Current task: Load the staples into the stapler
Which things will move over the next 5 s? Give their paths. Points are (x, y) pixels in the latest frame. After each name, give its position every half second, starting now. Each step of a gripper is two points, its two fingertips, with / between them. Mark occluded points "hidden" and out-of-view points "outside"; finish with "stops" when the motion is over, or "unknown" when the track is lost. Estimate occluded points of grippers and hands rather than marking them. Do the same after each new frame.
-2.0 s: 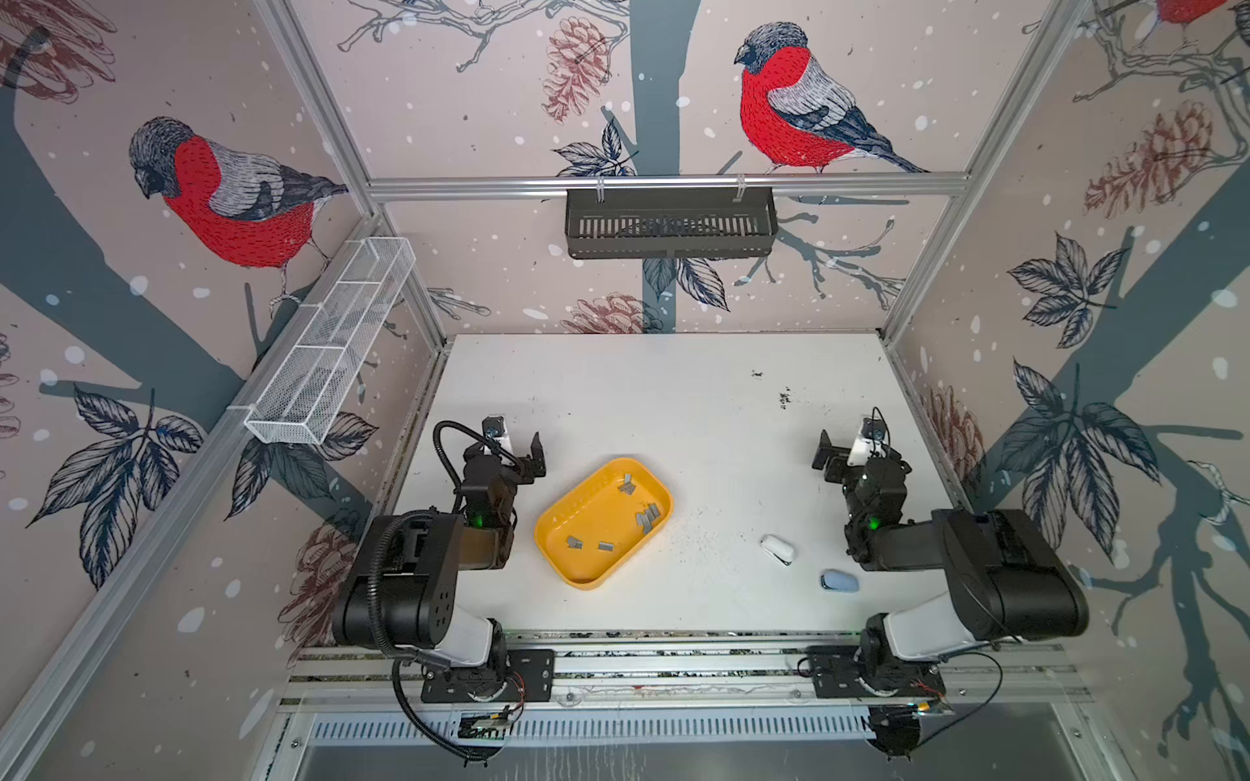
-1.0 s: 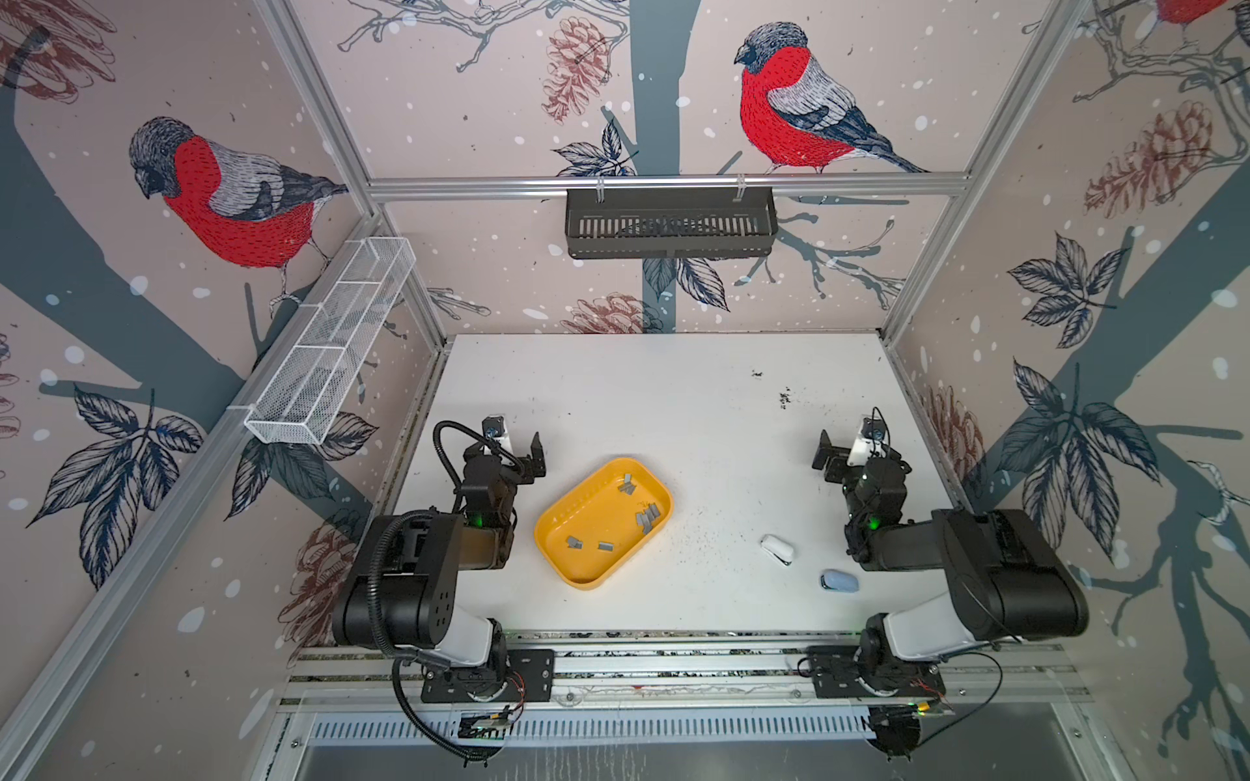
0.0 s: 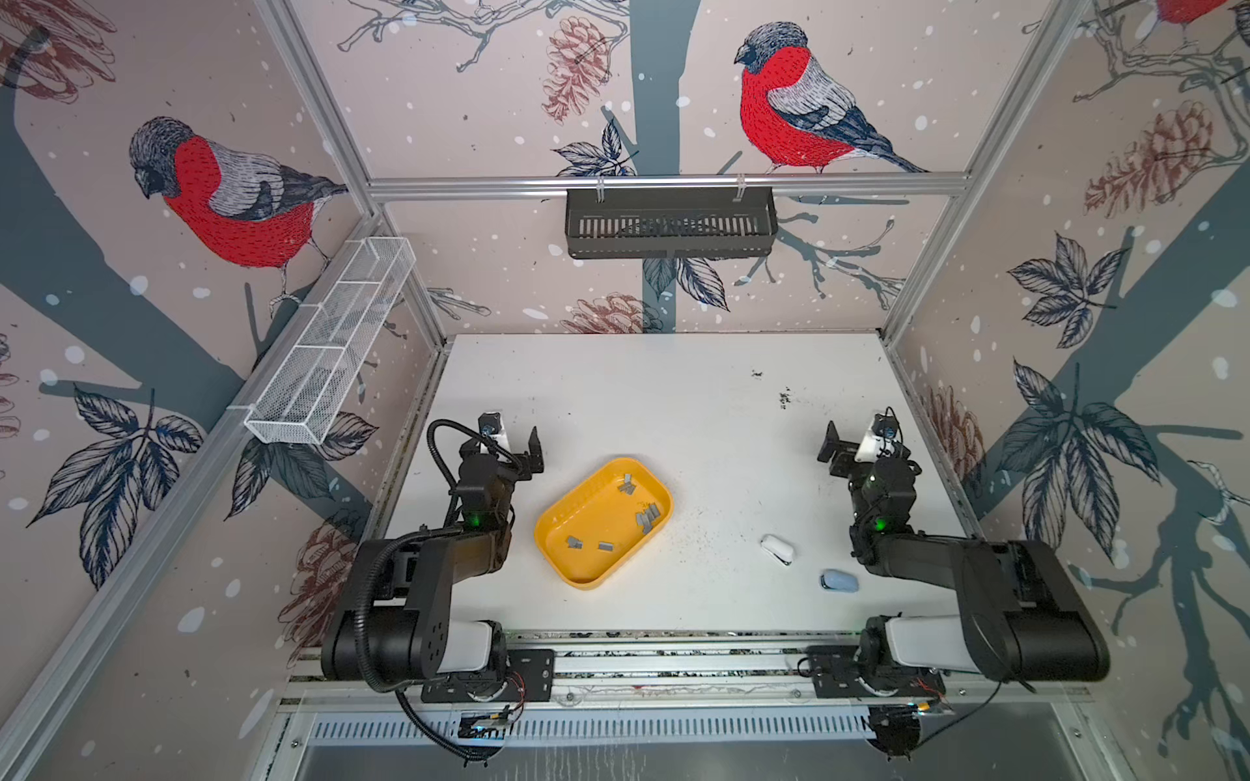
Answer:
white stapler: (777, 549) (777, 549) (777, 549) (777, 549) (777, 549) (777, 549) (777, 549) (777, 549) (777, 549) (775, 542) (754, 514)
robot's left gripper: (485, 432)/(533, 430) (536, 399)/(585, 405) (660, 430)/(695, 469) (733, 477)/(750, 526) (778, 507)/(785, 554) (788, 526)/(791, 566) (788, 539)/(790, 570) (788, 546)/(789, 565) (787, 544)/(788, 563) (786, 547)/(787, 561) (762, 508)/(766, 521)
robot's right gripper: (830, 424)/(881, 432) (808, 414)/(855, 423) (795, 462)/(833, 476) (797, 480)/(833, 498) (825, 481)/(860, 505) (829, 485)/(866, 510) (829, 486)/(866, 511) (829, 486)/(866, 511) (829, 487)/(866, 512) (829, 487)/(866, 512) (809, 485)/(843, 506)

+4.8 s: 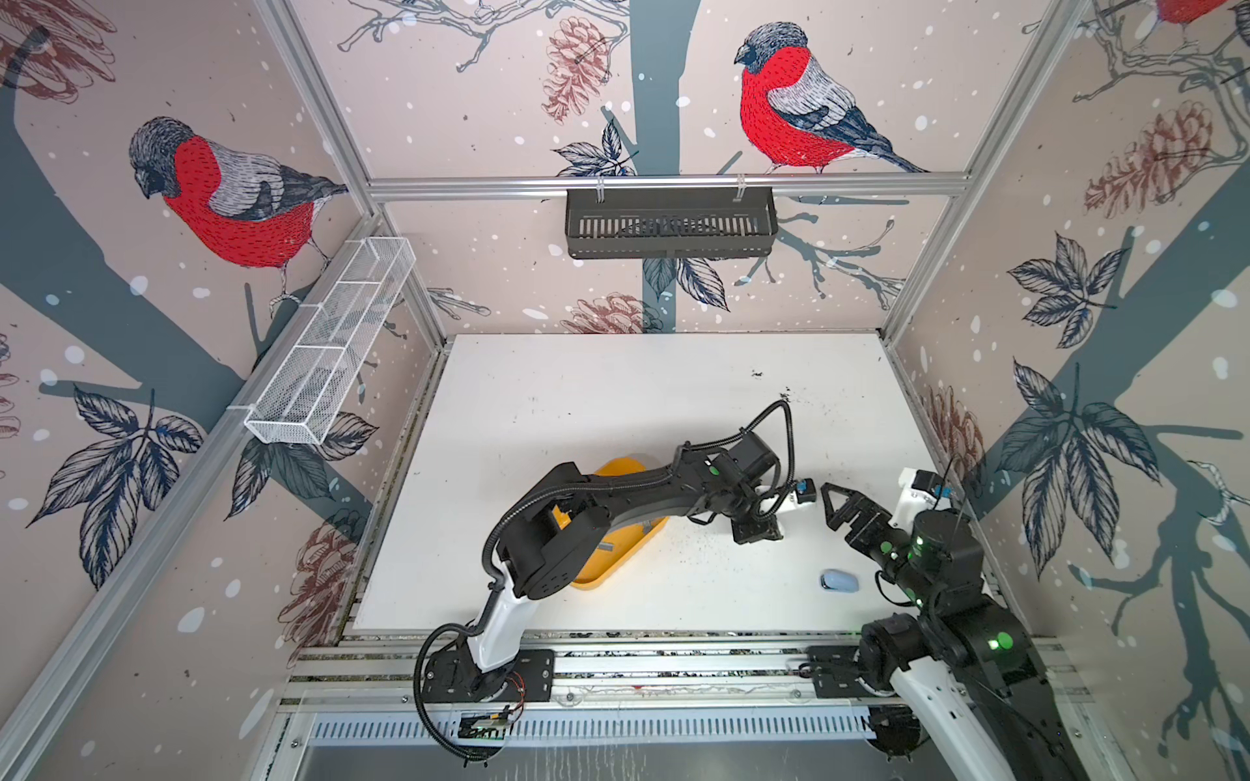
white stapler: (769, 529) (723, 484) (699, 460) stops
robot's left gripper: (775, 525)/(778, 538) (723, 465)/(729, 476) (703, 450)/(709, 461) (703, 449)/(709, 459) (706, 450)/(712, 461) (706, 452)/(712, 463) (708, 454)/(714, 466) (710, 455)/(716, 466) (716, 452)/(721, 463) (715, 446)/(720, 457) (717, 438)/(718, 447)
robot's right gripper: (823, 486)/(859, 510) (777, 471)/(805, 483) (738, 465)/(762, 469) (729, 458)/(755, 464) (721, 456)/(748, 463) (719, 459)/(747, 466) (718, 469)/(747, 477) (713, 476)/(744, 482) (703, 489)/(735, 492) (711, 498)/(734, 489) (706, 489)/(711, 472)

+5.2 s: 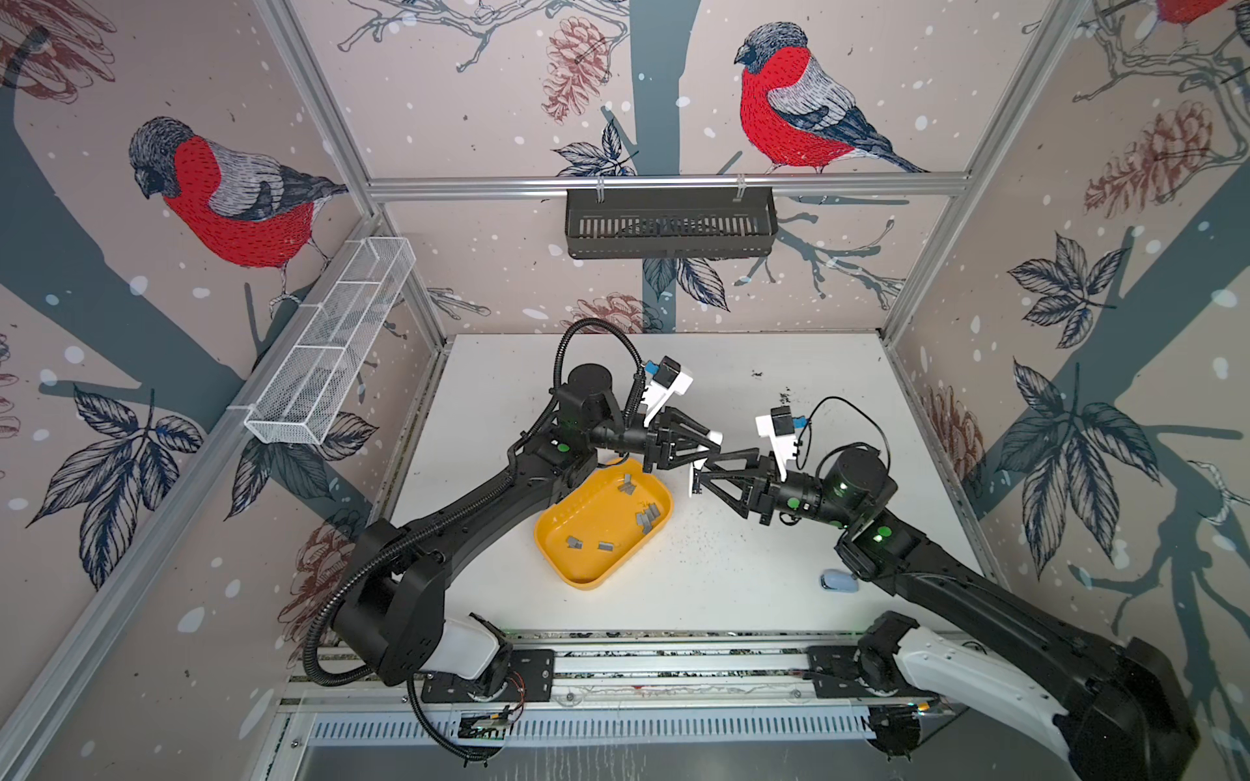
white stapler: (703, 459) (703, 459) (704, 459) (710, 461) (725, 470) (739, 489) (738, 498) (735, 501) (742, 503) stops
robot's left gripper: (718, 440)/(719, 449) (719, 439)/(720, 447) (720, 442)/(721, 449) (720, 436)/(721, 455) (700, 414)/(715, 457) (693, 437)/(711, 486) stops
robot's right gripper: (701, 476)/(705, 461) (697, 466)/(701, 455) (693, 461)/(696, 453) (697, 458)/(699, 452) (716, 472)/(723, 468) (728, 491)/(738, 488) (724, 500)/(734, 497) (721, 503)/(730, 499) (733, 502)/(743, 499) (735, 507)/(752, 501) (740, 502)/(770, 498)

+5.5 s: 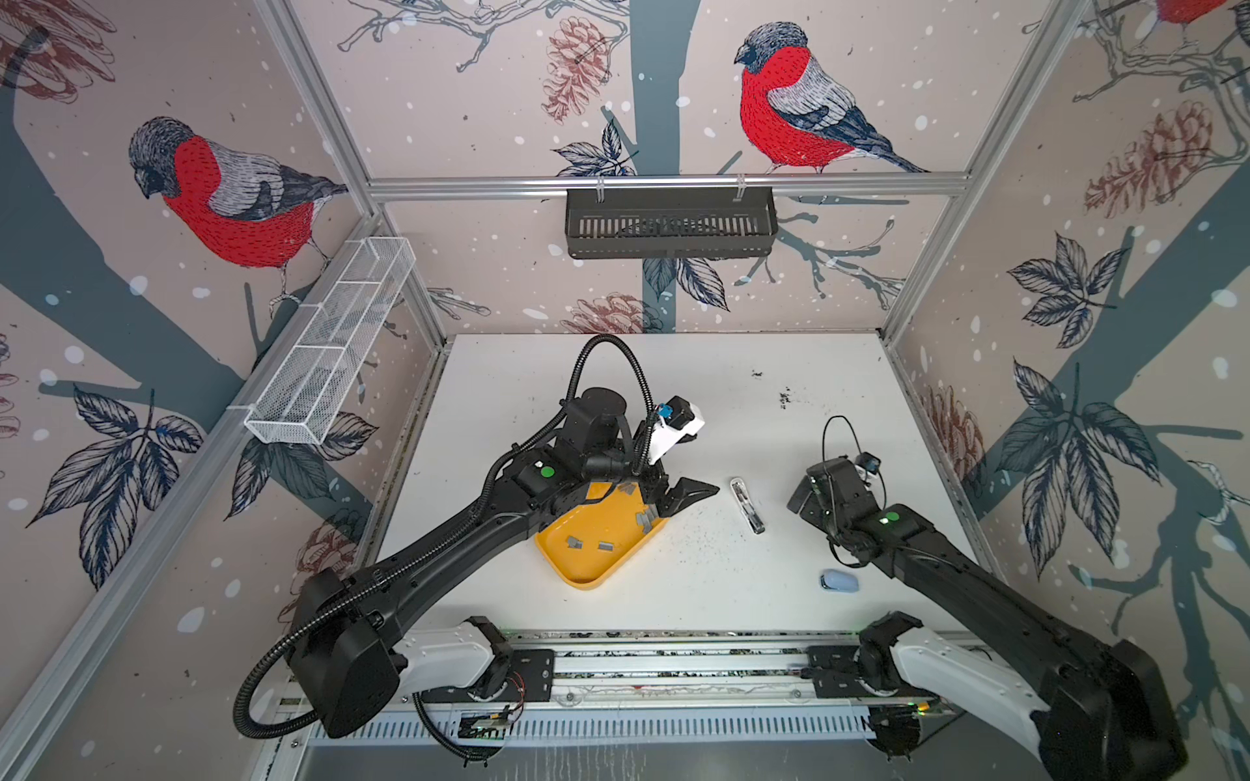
robot's left gripper: (696, 438)/(717, 489) (699, 439)/(718, 492) (700, 439)/(718, 494) (700, 439)/(718, 494) (700, 440)/(718, 494) (700, 439)/(718, 493) (698, 438)/(718, 491) (698, 438)/(718, 491) (669, 416)/(694, 465) (647, 403)/(676, 448) (647, 404)/(677, 448)
robot's right gripper: (800, 493)/(846, 521) (830, 516)/(868, 557) (828, 555)/(866, 595) (828, 563)/(853, 592) (810, 552)/(830, 572) (779, 545)/(799, 556) (772, 552)/(799, 559) (779, 563)/(795, 566) (743, 552)/(755, 551) (715, 550)/(730, 545) (716, 530)/(740, 524)

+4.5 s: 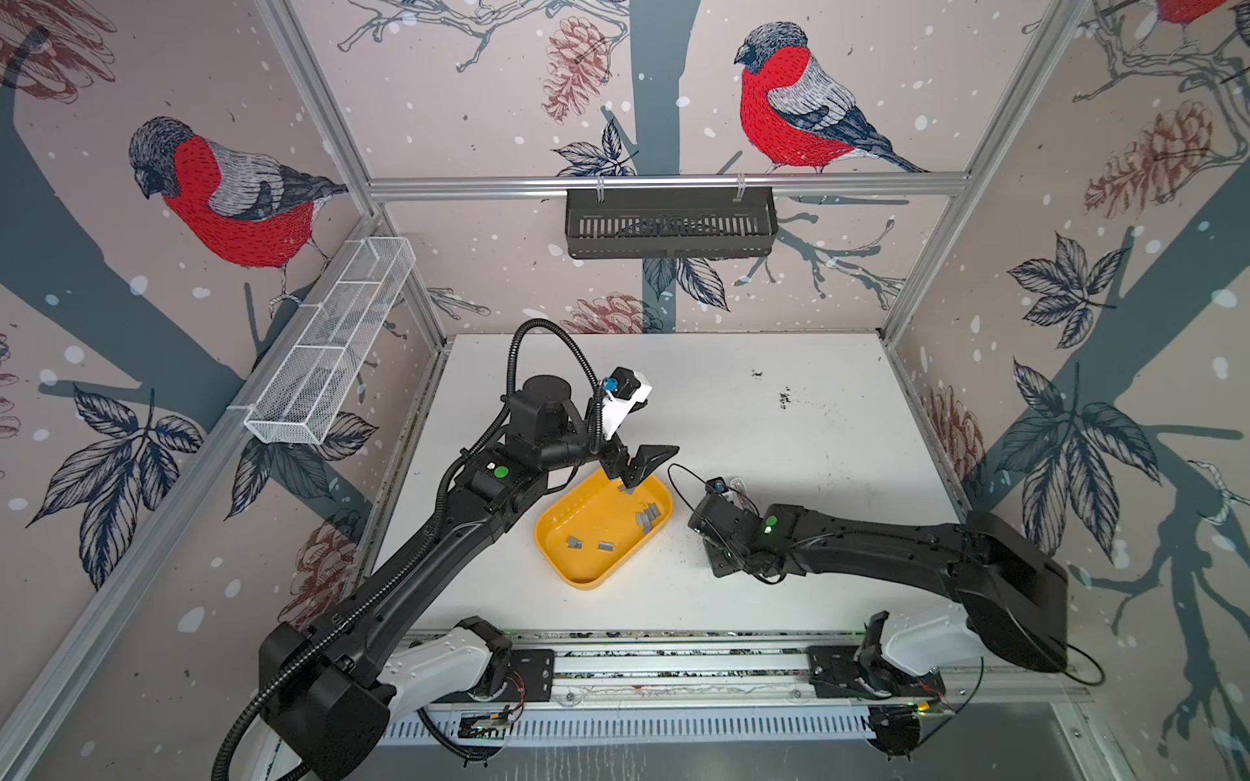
blue stapler: hidden hidden (725, 555) hidden hidden hidden hidden hidden hidden hidden (699, 479)
robot's left gripper: (647, 403)/(676, 448) (647, 404)/(677, 448) (661, 413)/(687, 454) (699, 465)/(716, 515) (715, 506)/(724, 557) (717, 523)/(722, 566) (727, 524)/(731, 562) (734, 546)/(737, 572) (738, 549)/(740, 567) (732, 528)/(735, 541) (700, 467)/(706, 478)
robot's right gripper: (715, 550)/(730, 545) (716, 530)/(740, 524) (740, 488)/(787, 481) (762, 508)/(808, 495) (792, 516)/(839, 505) (795, 516)/(843, 506) (797, 514)/(845, 505) (797, 513)/(846, 505) (797, 513)/(845, 505) (792, 510)/(840, 502) (741, 481)/(783, 479)

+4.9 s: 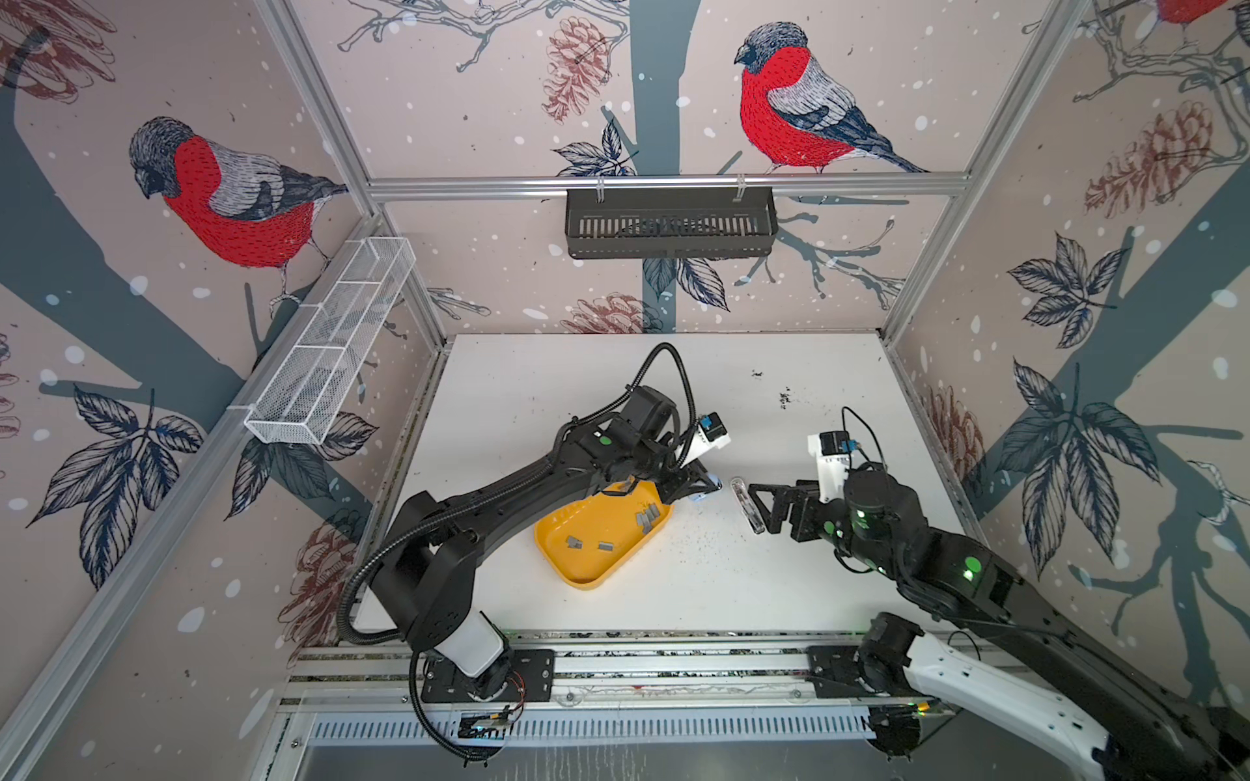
blue stapler: (701, 484) (689, 459) stops
robot's left gripper: (707, 476)/(713, 488) (692, 448)/(698, 460) stops
robot's right gripper: (751, 487)/(794, 484) (719, 465)/(756, 468) (719, 457)/(753, 464) (717, 458)/(751, 465) (713, 458)/(746, 465) (713, 466)/(748, 473) (712, 478)/(748, 485) (724, 472)/(759, 477) (719, 460)/(747, 464) (711, 457)/(738, 462) (712, 470)/(742, 476)

